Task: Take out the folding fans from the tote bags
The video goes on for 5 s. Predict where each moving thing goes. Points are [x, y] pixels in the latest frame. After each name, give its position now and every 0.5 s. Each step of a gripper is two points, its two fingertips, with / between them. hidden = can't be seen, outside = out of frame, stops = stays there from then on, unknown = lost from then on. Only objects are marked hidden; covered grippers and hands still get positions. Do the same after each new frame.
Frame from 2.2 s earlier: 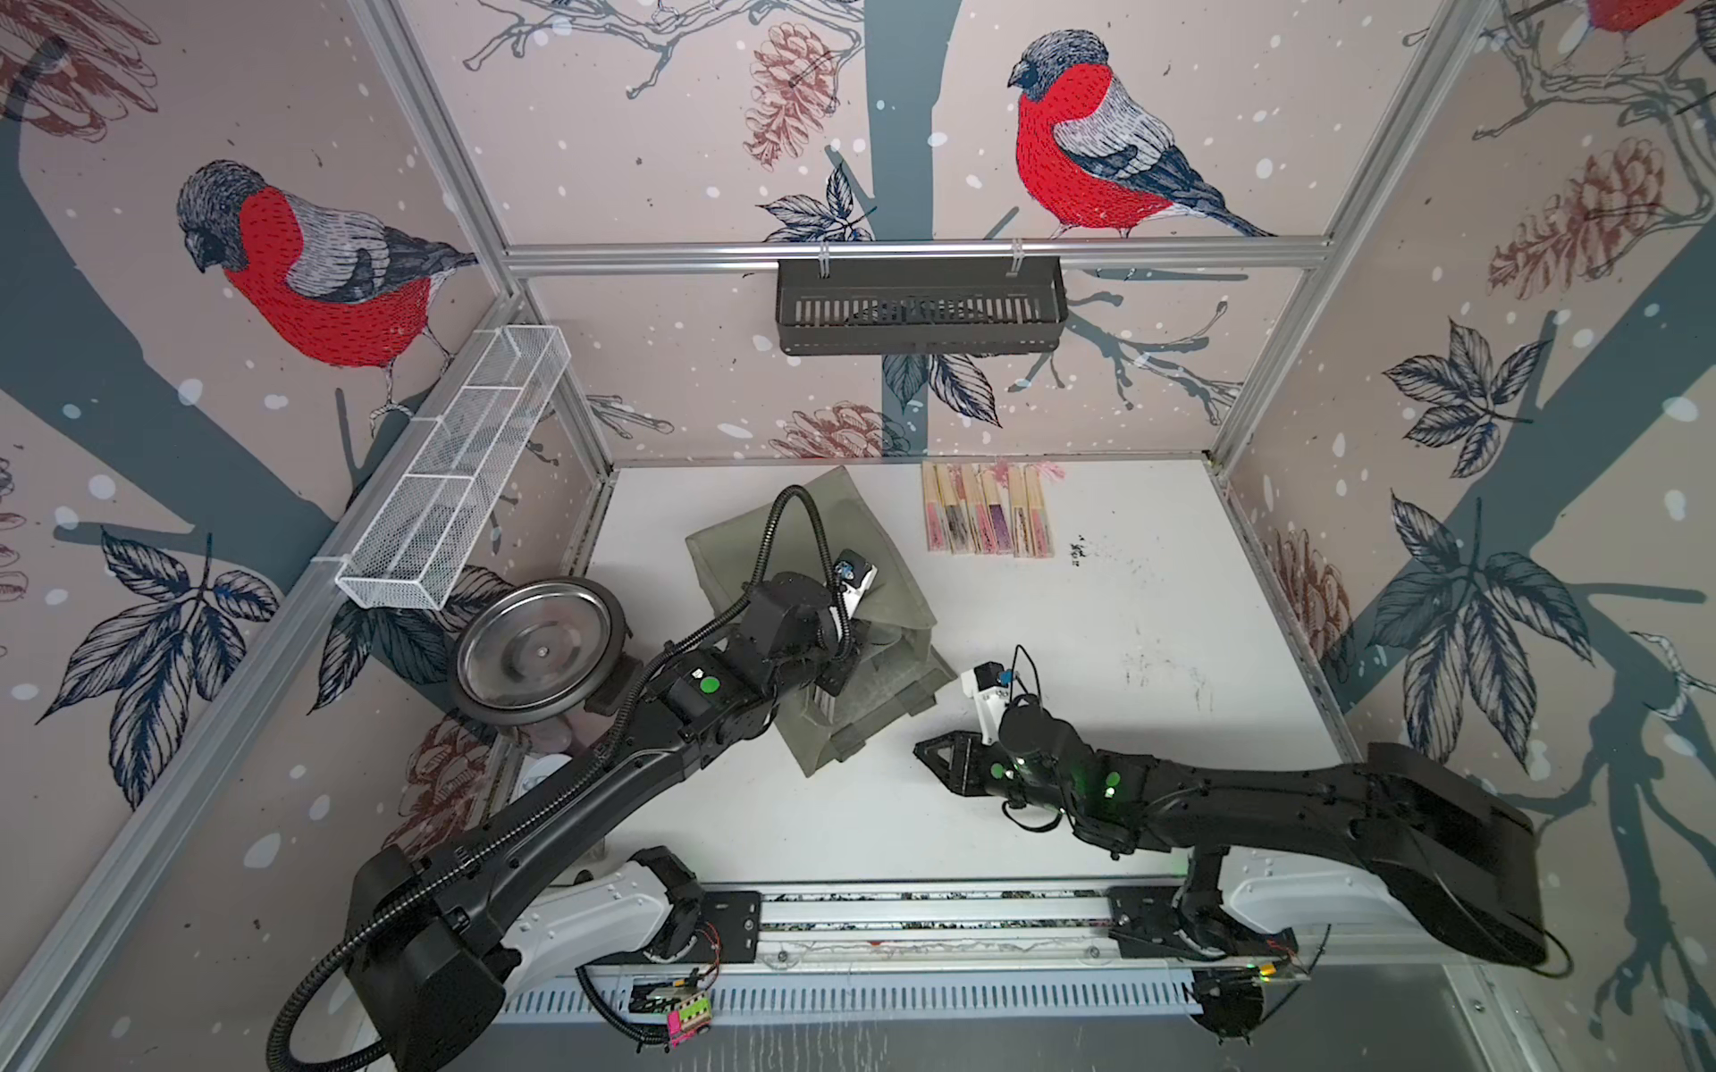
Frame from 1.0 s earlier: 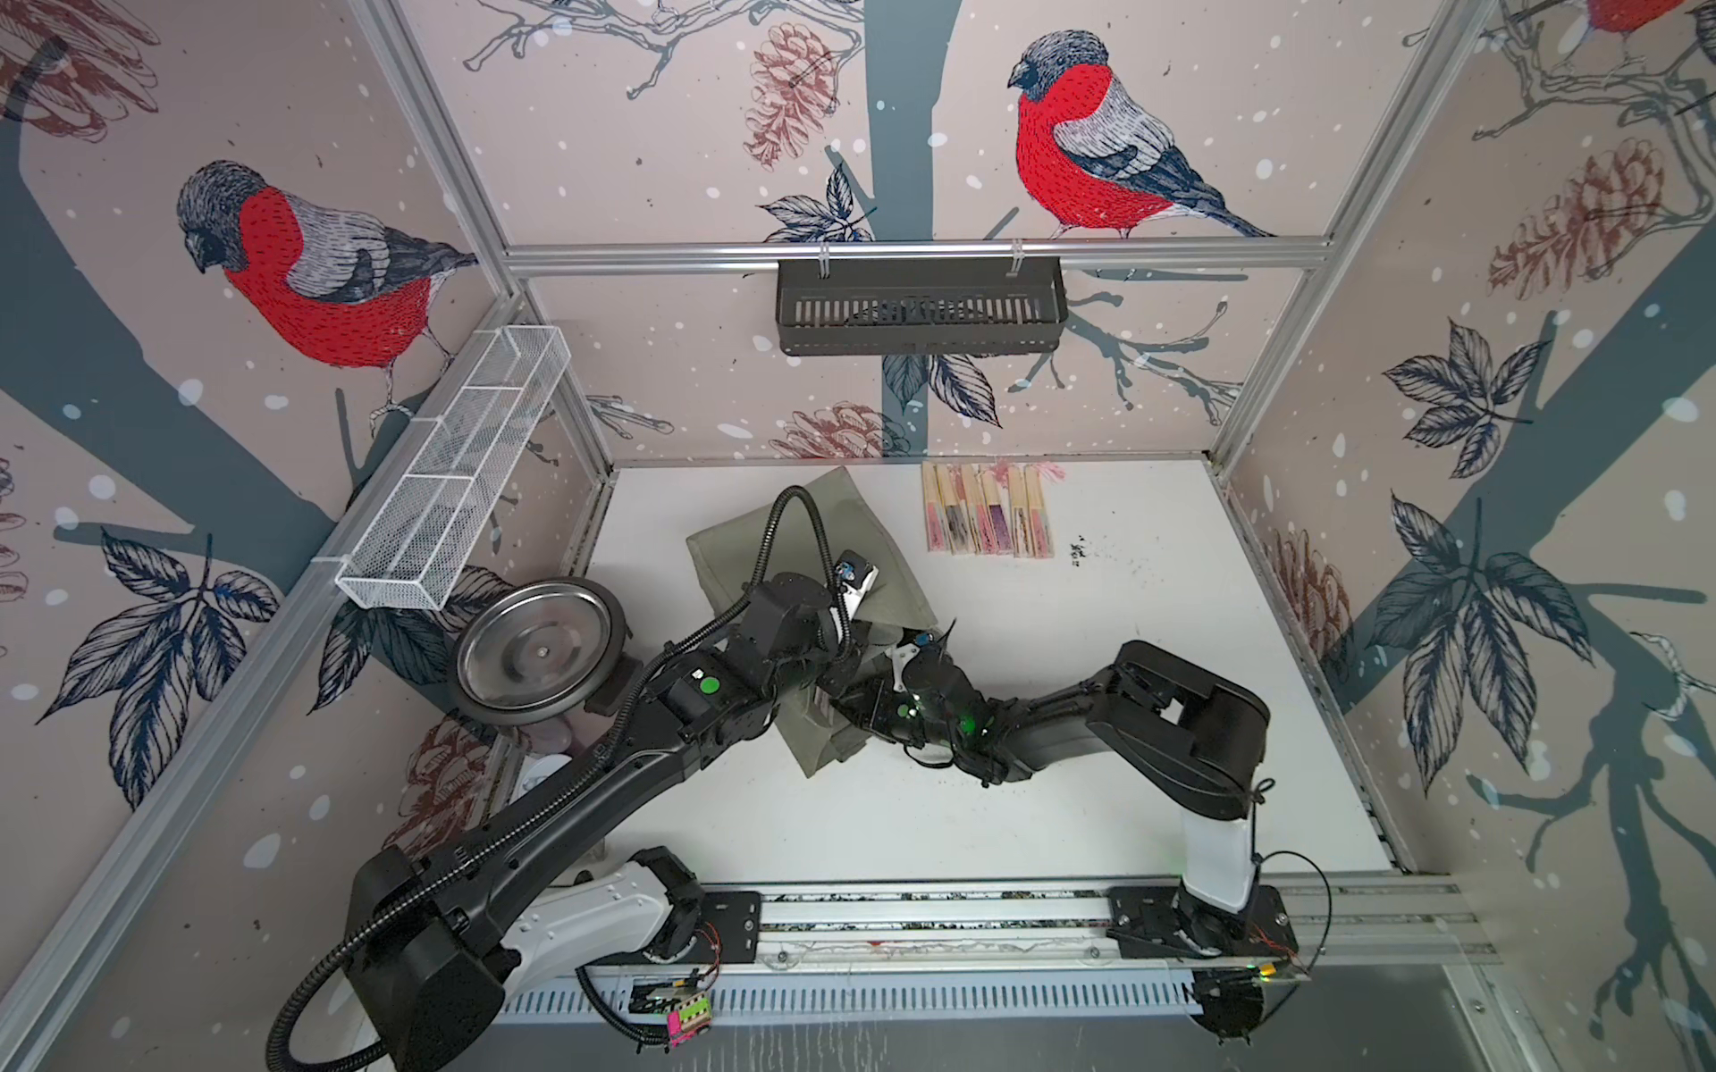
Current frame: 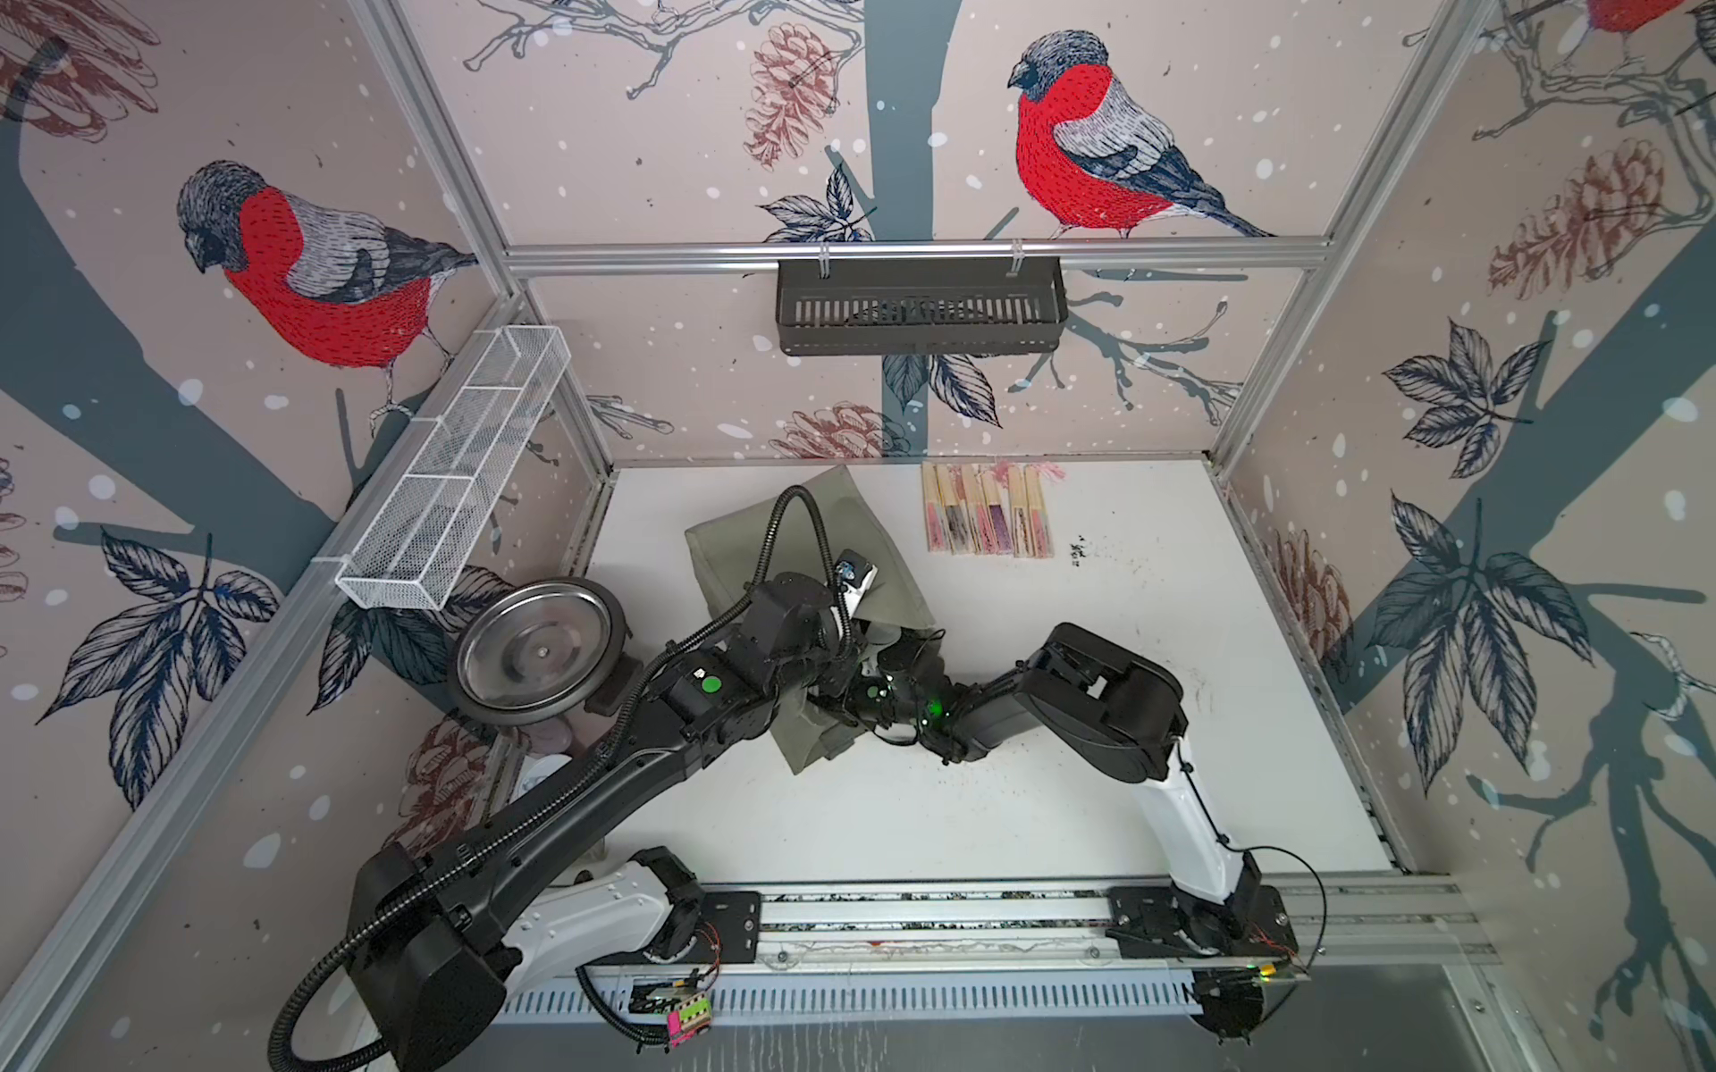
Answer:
bamboo folding fan with pink tassel: hidden hidden hidden [896, 740] [920, 742] [968, 734] [988, 702] [1011, 646] [1053, 577] [1079, 529] [1080, 510]
robot's right gripper: [799, 690]/[805, 695] [798, 700]/[801, 702] [844, 722]/[848, 724] [895, 760]/[899, 761] [923, 778]/[927, 777] [977, 769]/[980, 768] [1002, 750]/[1006, 750] [1030, 647]/[1033, 647] [1056, 589]/[1058, 590] [1115, 513]/[1116, 515] [1098, 504]/[1098, 507]

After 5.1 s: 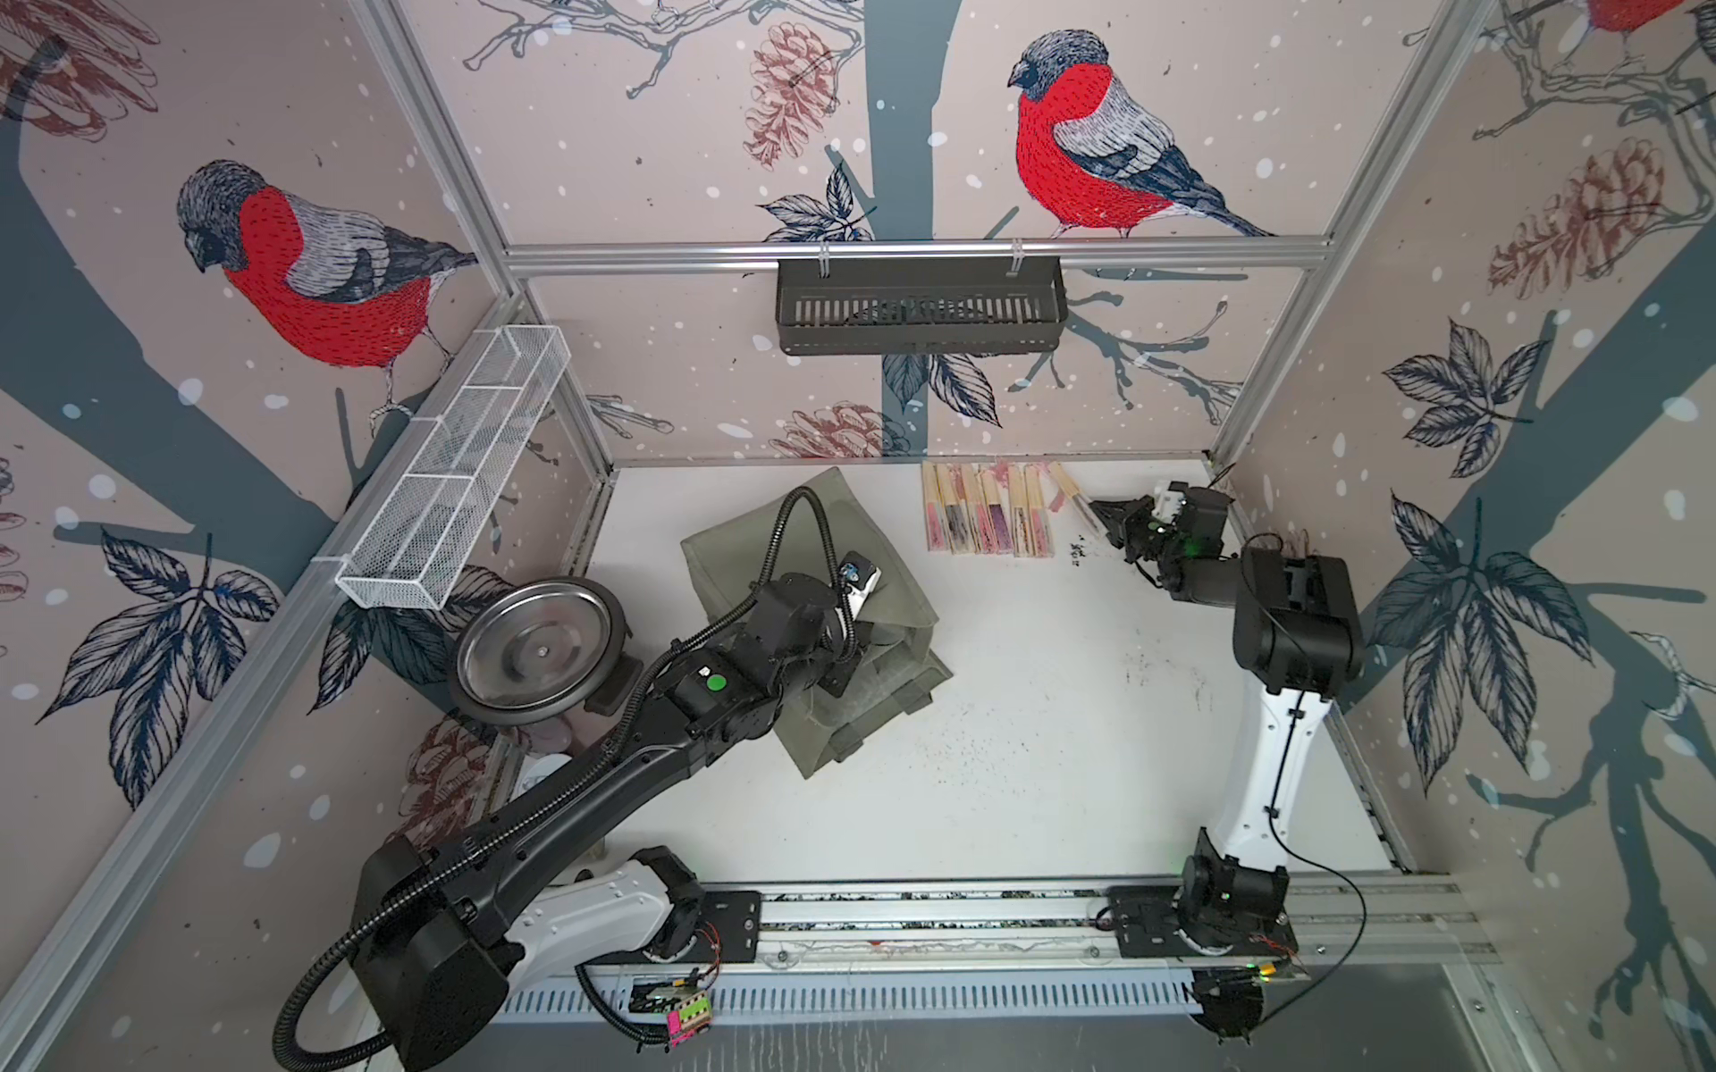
robot's right gripper: [1093, 505]/[1093, 508] [1076, 513]/[1077, 517] [1066, 520]/[1069, 531] [1074, 506]/[1085, 520] [1076, 524]/[1097, 537] [1069, 527]/[1135, 540] [1087, 599]/[1116, 613] [932, 722]/[939, 726] [863, 699]/[870, 705] [841, 660]/[846, 667] [830, 647]/[837, 659]

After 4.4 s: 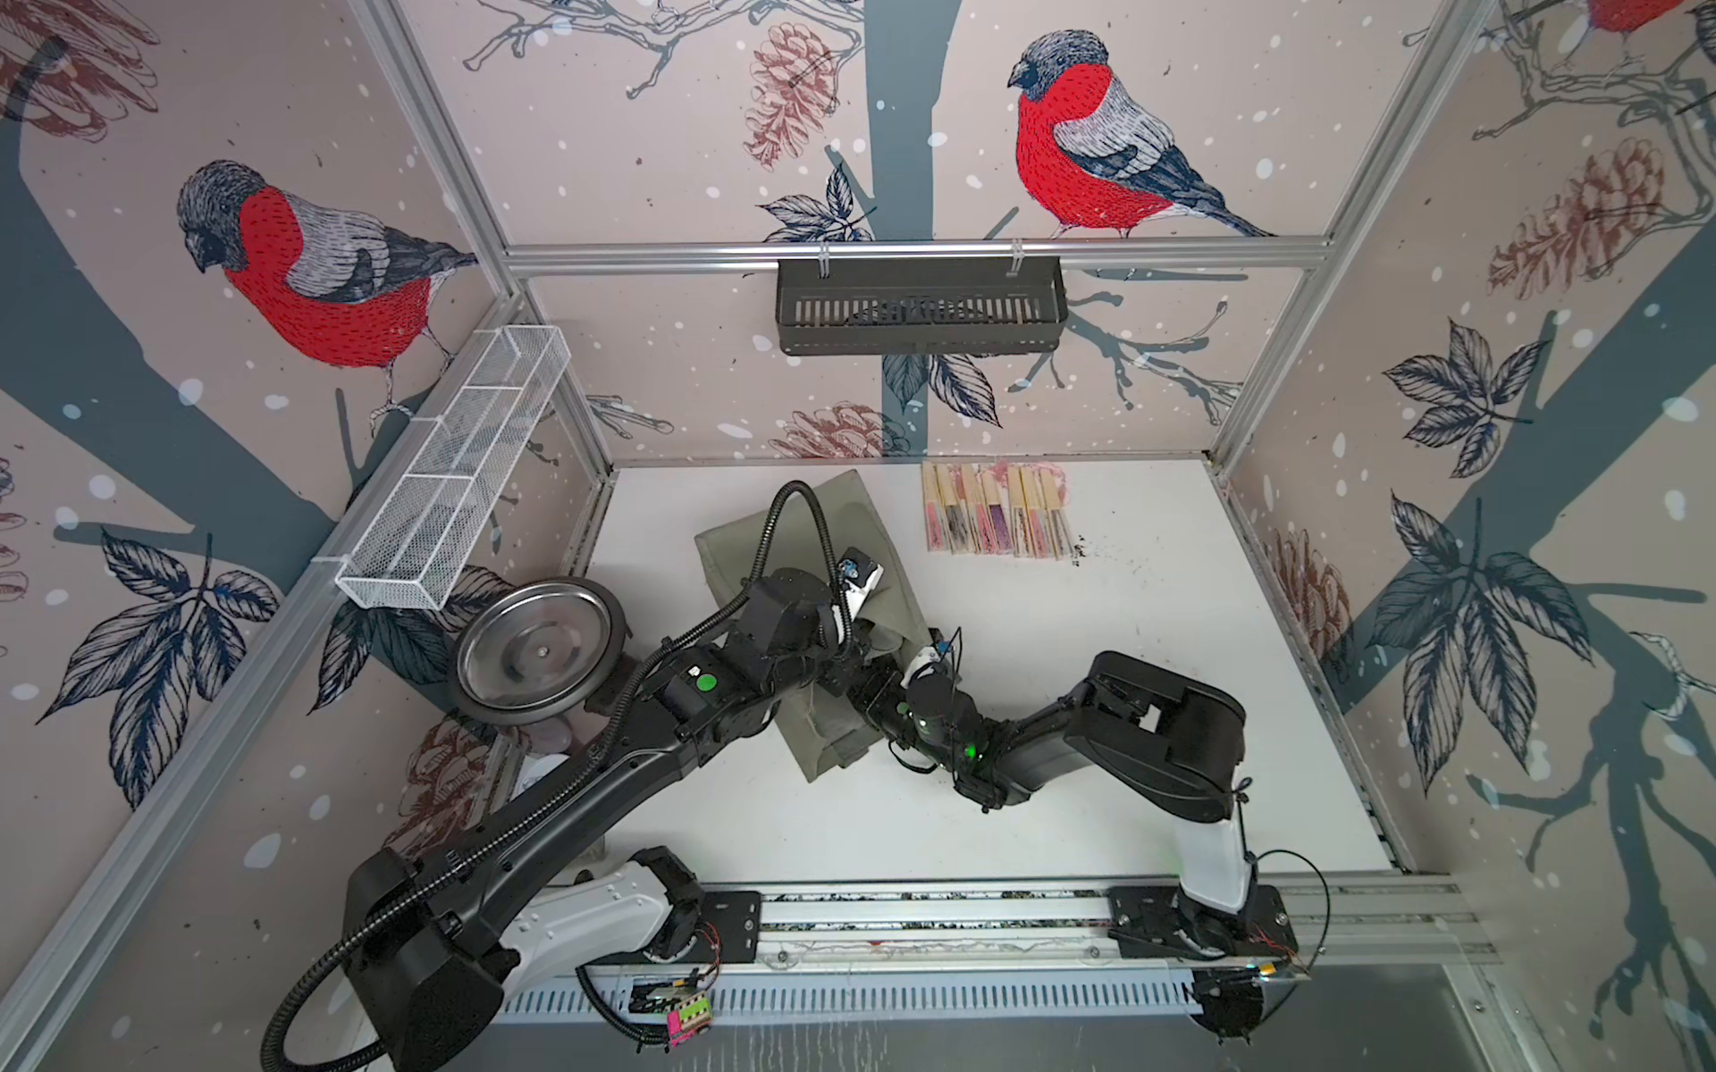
robot's right gripper: [839, 668]/[844, 674] [835, 645]/[842, 657] [808, 687]/[816, 697] [792, 700]/[810, 697] [807, 714]/[832, 701] [808, 658]/[825, 662] [799, 645]/[808, 659] [811, 657]/[814, 661] [841, 691]/[844, 694] [862, 719]/[868, 723] [840, 711]/[851, 718]

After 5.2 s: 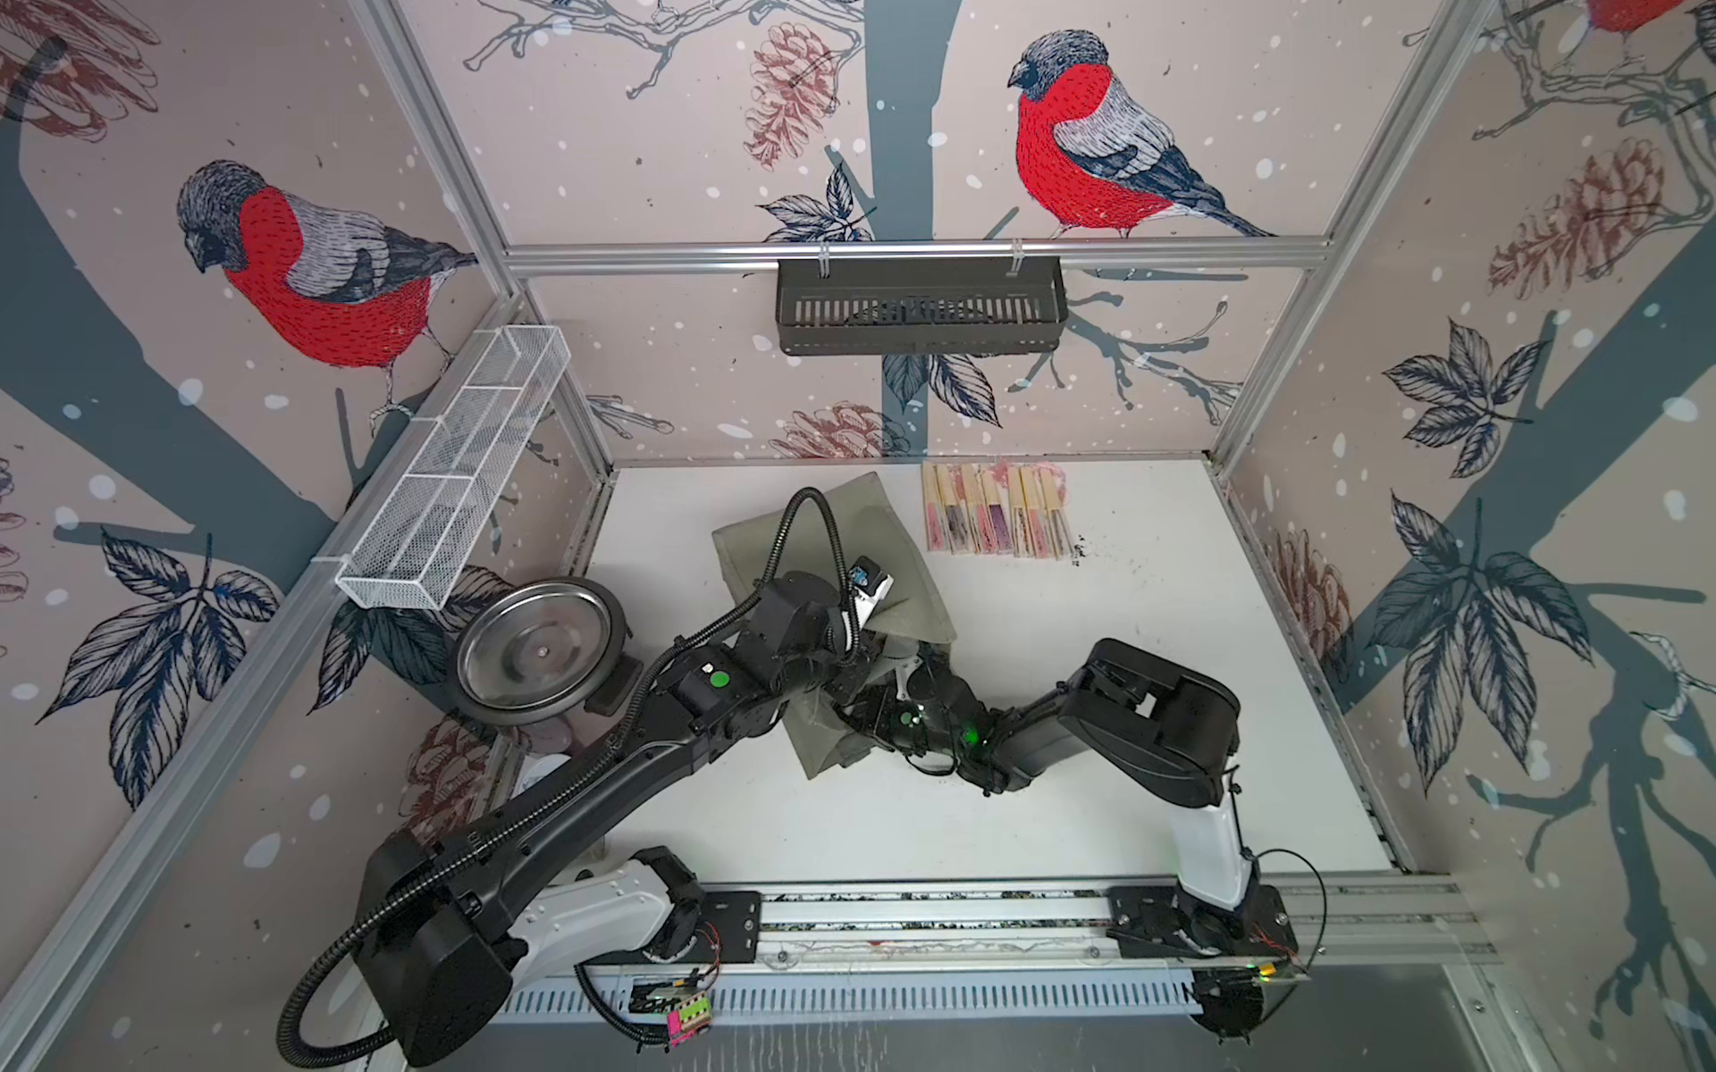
bamboo folding fan with pink tassel: hidden hidden hidden [892, 710] [917, 718] [947, 726] [989, 753] [1038, 667] [1086, 582] [1134, 496] [1100, 494]
robot's right gripper: [837, 708]/[846, 714] [817, 686]/[825, 693] [840, 705]/[844, 708] [888, 753]/[891, 754] [908, 752]/[912, 752] [945, 774]/[948, 773] [990, 810]/[992, 808] [1013, 703]/[1016, 702] [1092, 590]/[1095, 592] [1114, 538]/[1118, 540] [1093, 526]/[1097, 527]

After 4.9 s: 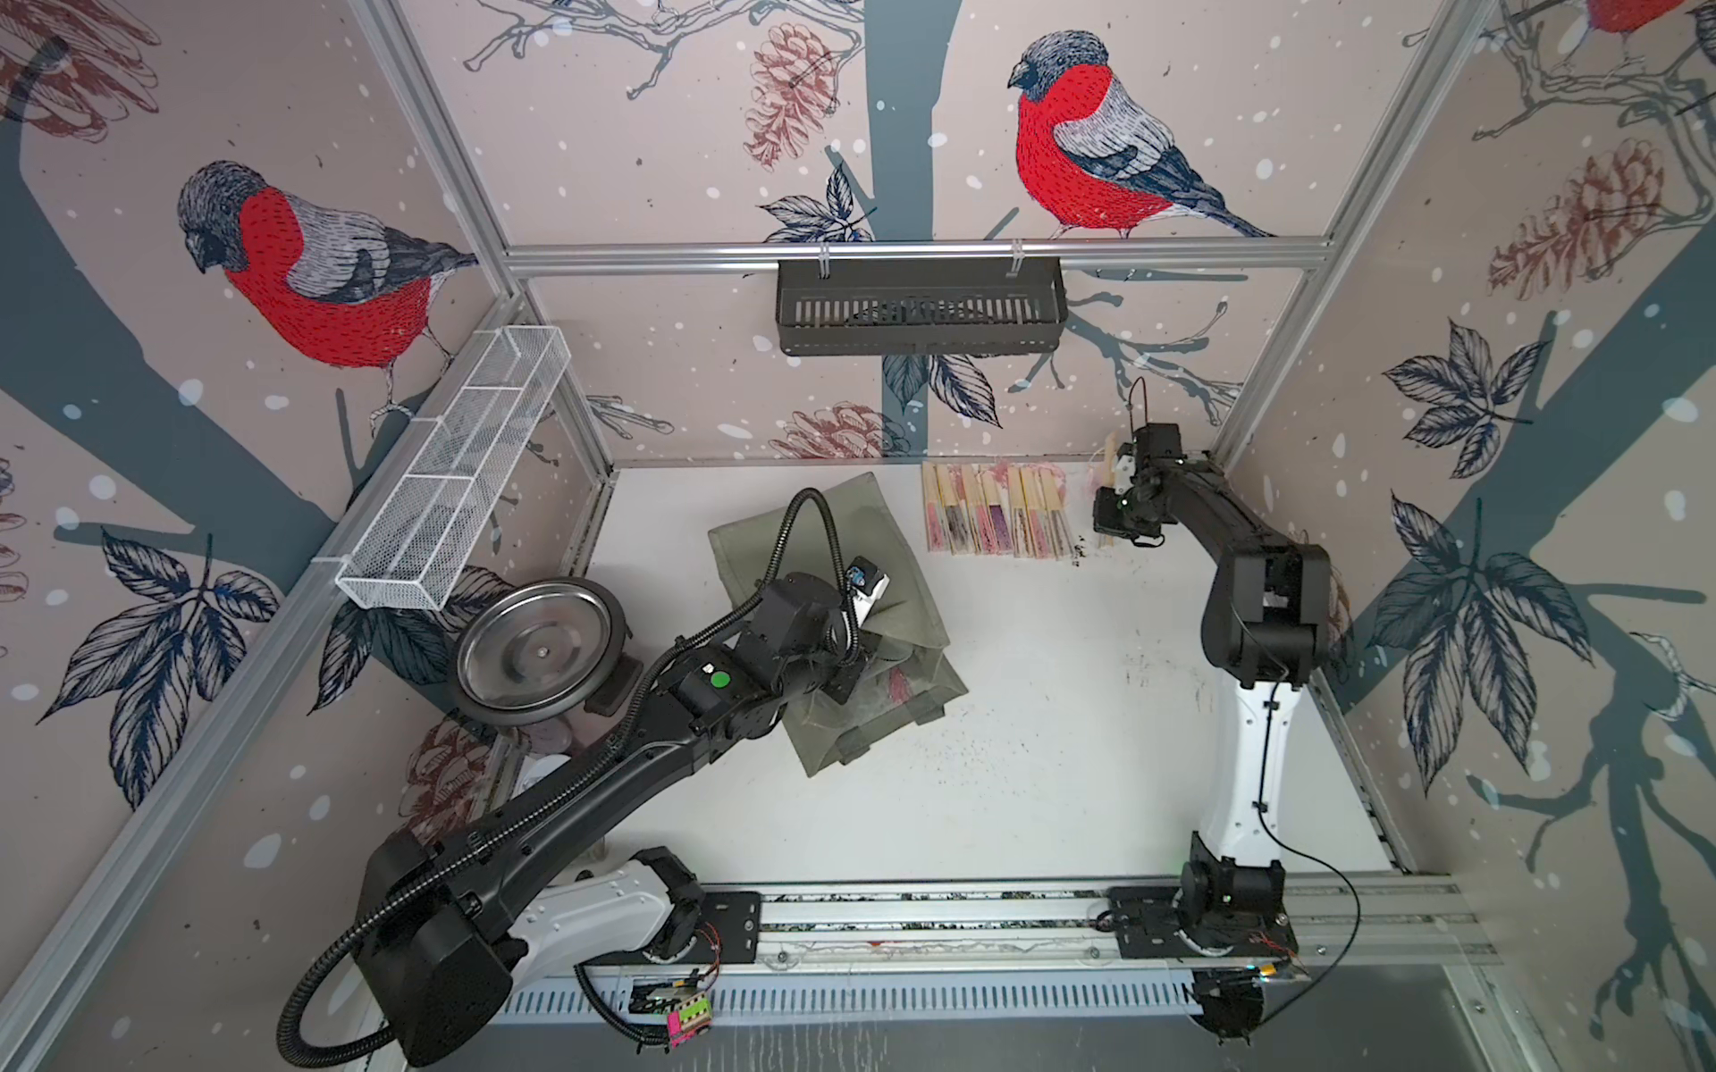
bamboo folding fan with pink tassel: [1105, 490] [1083, 507] stops
robot's right gripper: [1097, 526]/[1102, 527] [1078, 540]/[1082, 540] [1064, 541]/[1075, 543] [1076, 531]/[1095, 535] [1069, 533]/[1086, 539] [1020, 633]/[1032, 638] [954, 727]/[963, 730] [887, 735]/[896, 740] [863, 714]/[871, 719] [861, 735]/[868, 735] [833, 732]/[842, 728]

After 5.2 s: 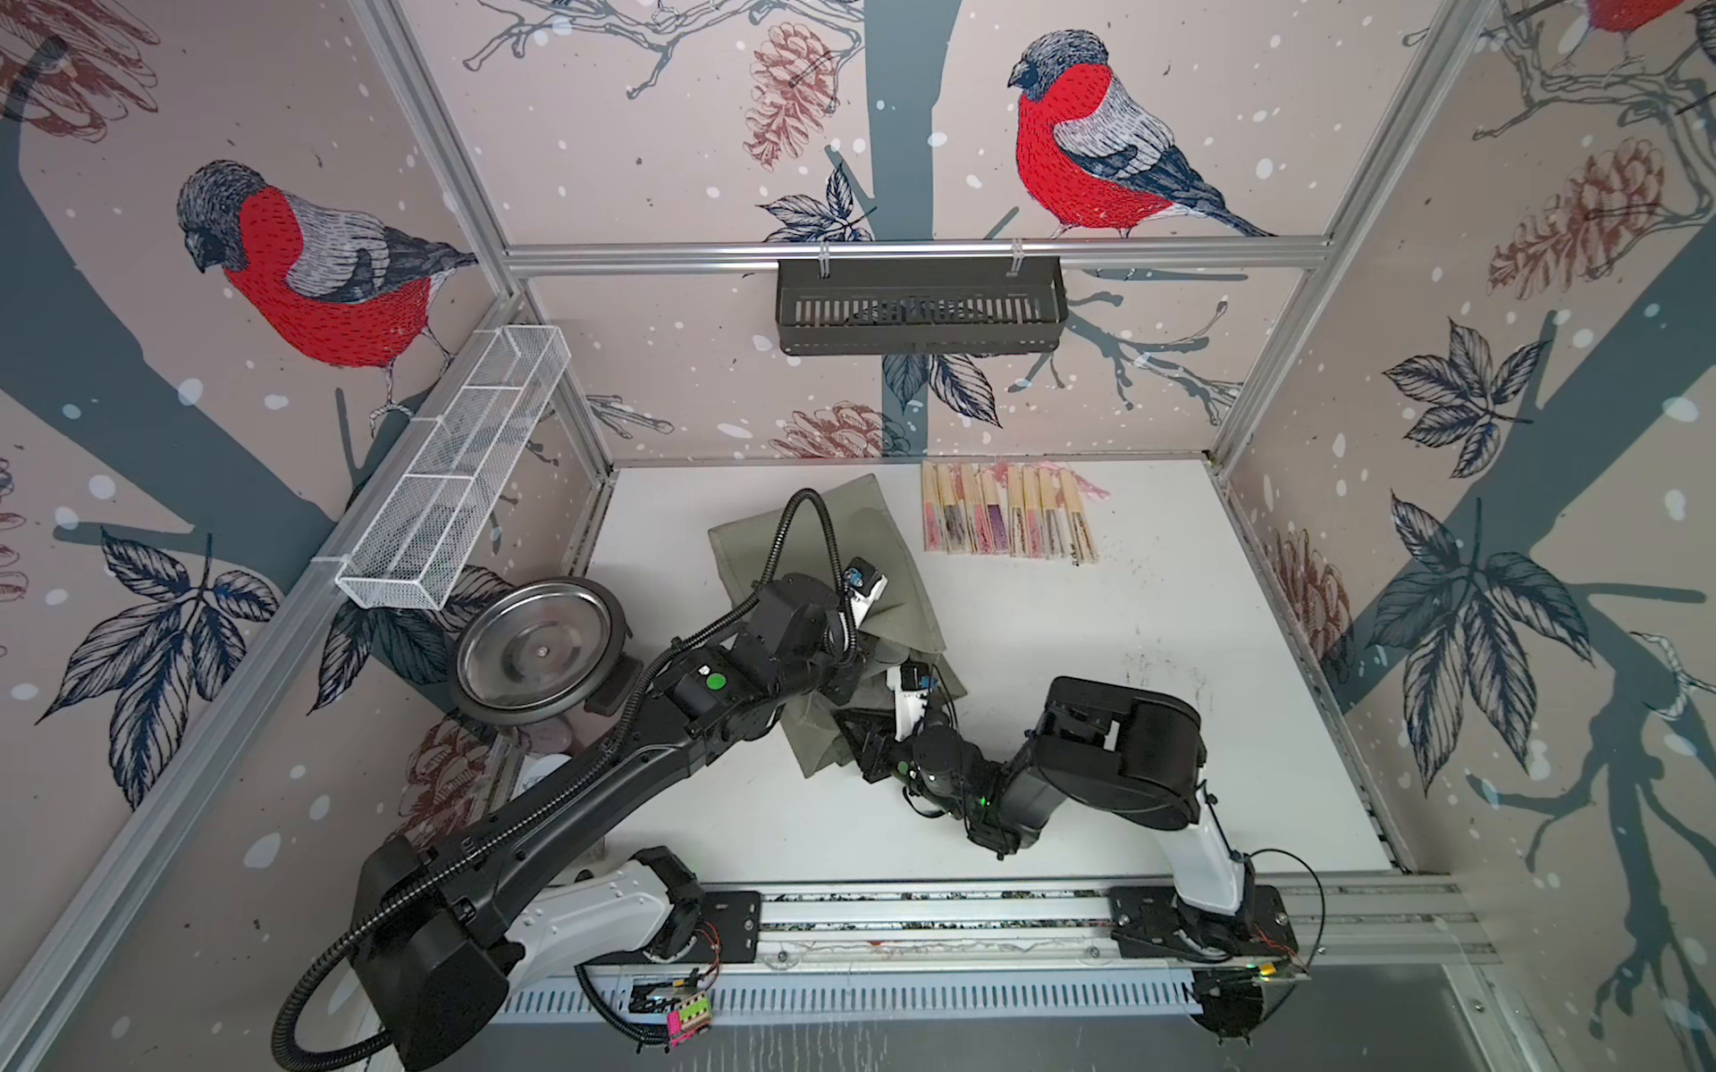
robot's right gripper: [838, 718]/[848, 716] [825, 660]/[838, 669] [828, 621]/[834, 640] [820, 607]/[821, 613] [826, 626]/[827, 628] [848, 672]/[850, 674] [857, 708]/[860, 710] [830, 702]/[845, 708] [810, 697]/[820, 704] [810, 707]/[815, 709] [837, 709]/[839, 710]

